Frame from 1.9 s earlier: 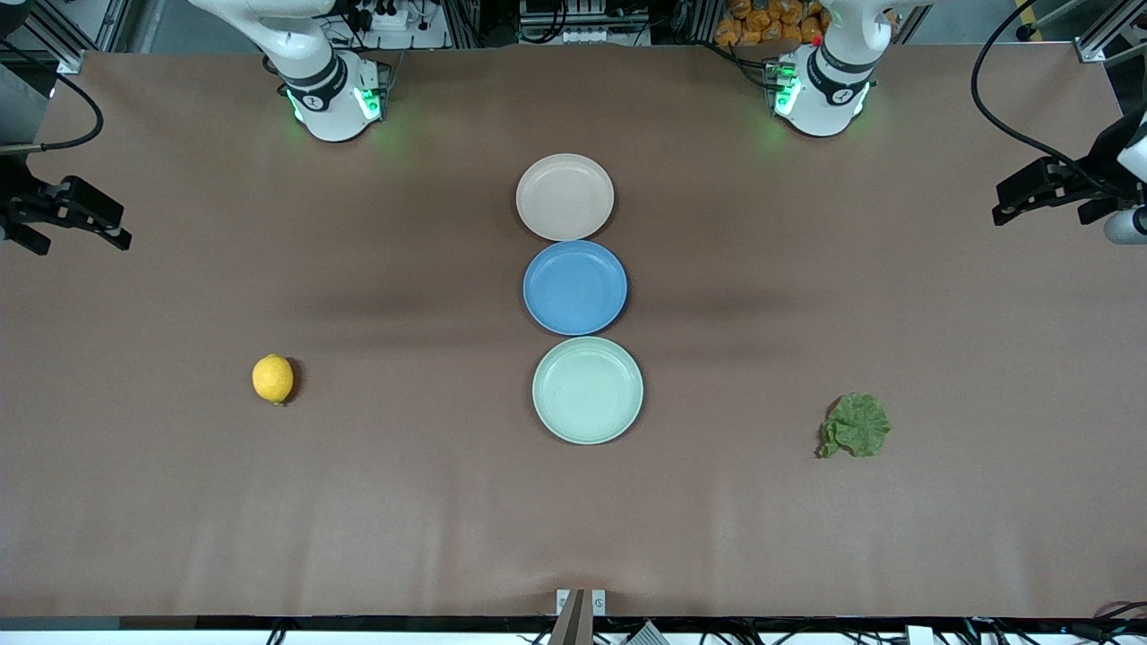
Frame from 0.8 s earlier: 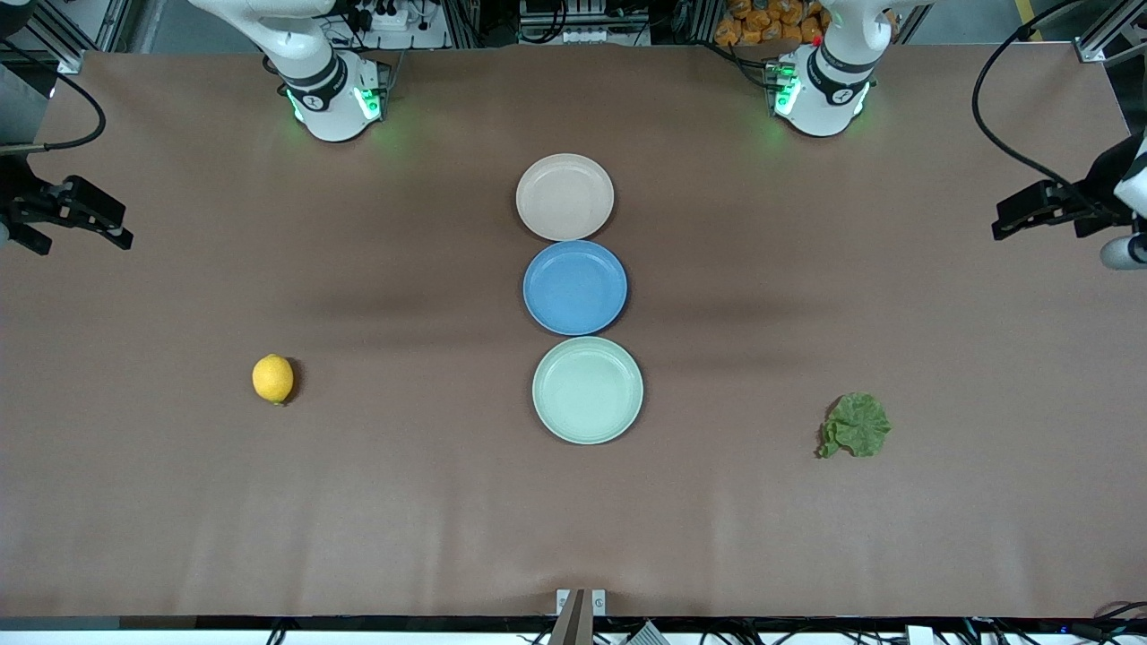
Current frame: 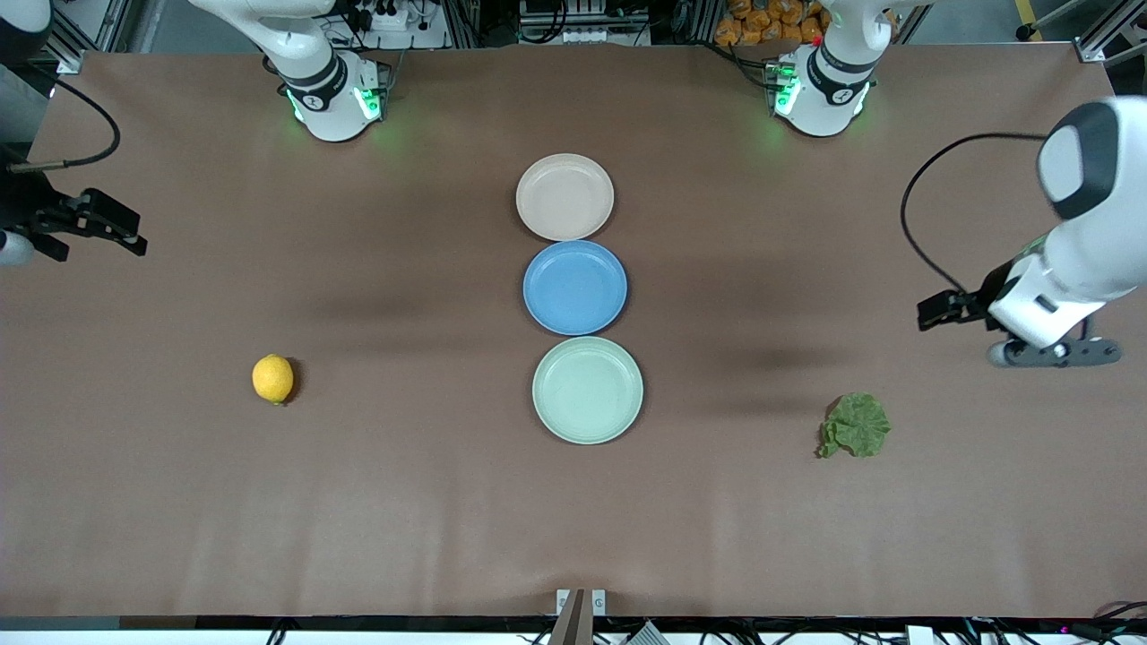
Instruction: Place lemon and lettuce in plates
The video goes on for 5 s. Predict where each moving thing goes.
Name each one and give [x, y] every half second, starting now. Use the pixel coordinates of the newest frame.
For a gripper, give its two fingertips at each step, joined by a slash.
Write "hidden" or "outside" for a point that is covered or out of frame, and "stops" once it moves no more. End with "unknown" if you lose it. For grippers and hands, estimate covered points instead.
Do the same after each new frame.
yellow lemon: [272, 378] [272, 378] [272, 378] [272, 378] [272, 378] [272, 378] [272, 378] [270, 379] [268, 377] [276, 365] [298, 341]
green lettuce leaf: [855, 426] [855, 426] [855, 426] [854, 427] [853, 429] [853, 430] [854, 434] [856, 444] [861, 457] [830, 462] [743, 449]
robot's left gripper: [924, 325]/[986, 324] [889, 362]/[945, 362] [867, 393]/[920, 394] [852, 407]/[903, 410] [833, 413]/[881, 417] [832, 414]/[879, 417] [842, 416]/[867, 418] [858, 424]/[858, 424] [869, 436]/[870, 436] [845, 441]/[846, 441] [740, 424]/[741, 424]
robot's right gripper: [70, 255]/[142, 249] [107, 281]/[172, 276] [150, 324]/[209, 319] [186, 349]/[238, 345] [208, 352]/[257, 349] [228, 364]/[274, 363] [239, 373]/[284, 372] [250, 378]/[289, 378] [256, 378]/[287, 378] [261, 363]/[292, 363] [284, 341]/[316, 342]

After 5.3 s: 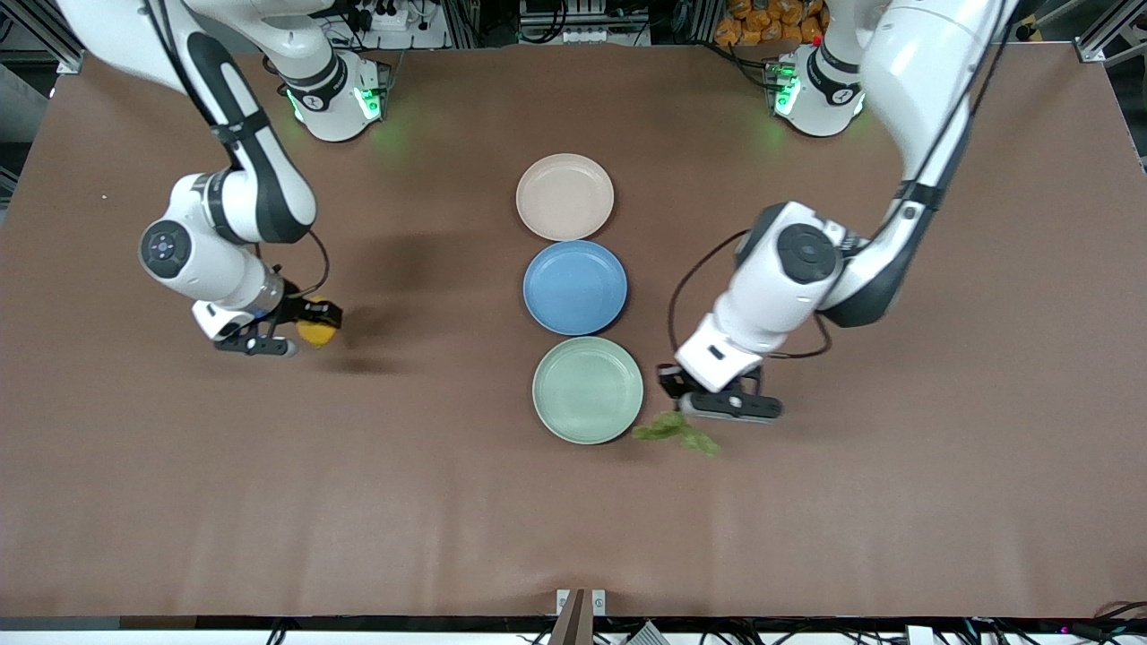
yellow lemon: [315, 322] [348, 287] [396, 257] [441, 236] [496, 217] [521, 217] [546, 217] stops
green lettuce leaf: [677, 432] [610, 416] [587, 400] [583, 394] [600, 391] stops
robot's left gripper: [678, 406]/[679, 406] [602, 390]/[603, 390] [578, 375]/[586, 375] [587, 387]/[623, 387] [654, 404]/[710, 400] [732, 397]/[794, 385] [813, 374]/[882, 361] [879, 350]/[951, 340] [920, 316]/[995, 307] [940, 276]/[1014, 268] [965, 234]/[1044, 232]
robot's right gripper: [304, 321]/[336, 323] [337, 286]/[369, 288] [387, 252]/[420, 257] [432, 229]/[464, 237] [487, 207]/[517, 217] [528, 200]/[556, 211] [541, 198]/[578, 214] [526, 229]/[563, 248] [454, 281]/[492, 300] [364, 316]/[406, 327] [288, 335]/[332, 337]

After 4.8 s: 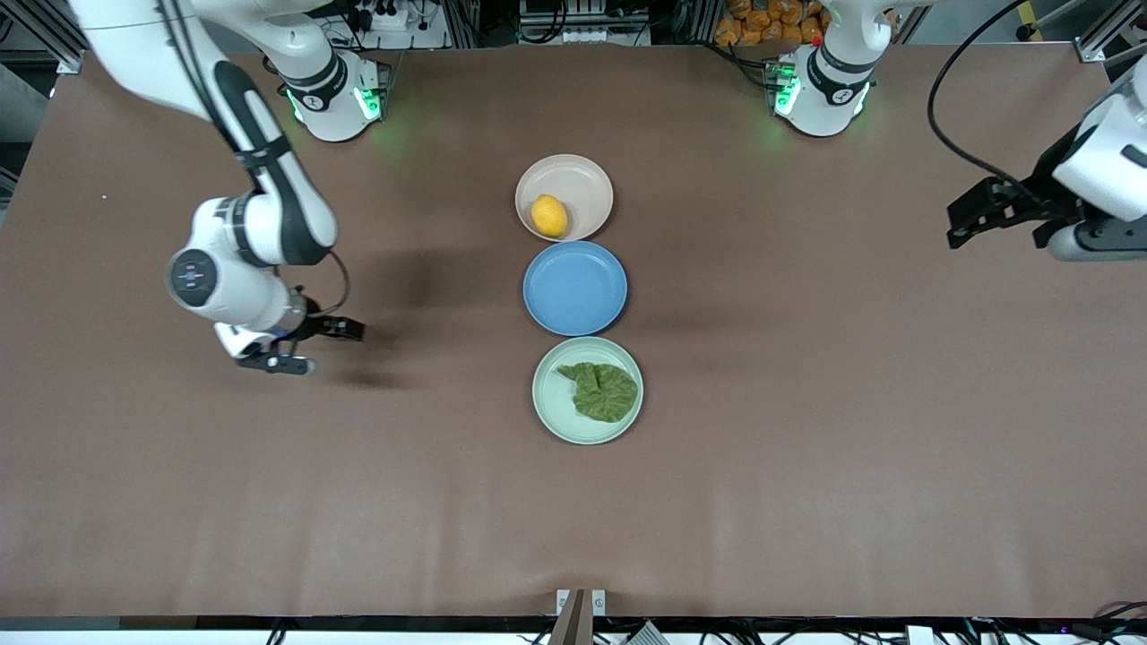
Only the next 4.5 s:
robot's left gripper: [953, 243]/[1032, 242] [954, 222]/[1034, 223] [956, 216]/[1037, 216] [966, 218]/[1047, 216] stops
robot's right gripper: [316, 330]/[359, 335] [280, 336]/[324, 337] [283, 331]/[328, 330] [271, 308]/[317, 306] [247, 296]/[294, 295] [225, 297]/[275, 296] [142, 275]/[204, 273] [79, 238]/[151, 237] [42, 212]/[120, 211] [36, 207]/[113, 206]

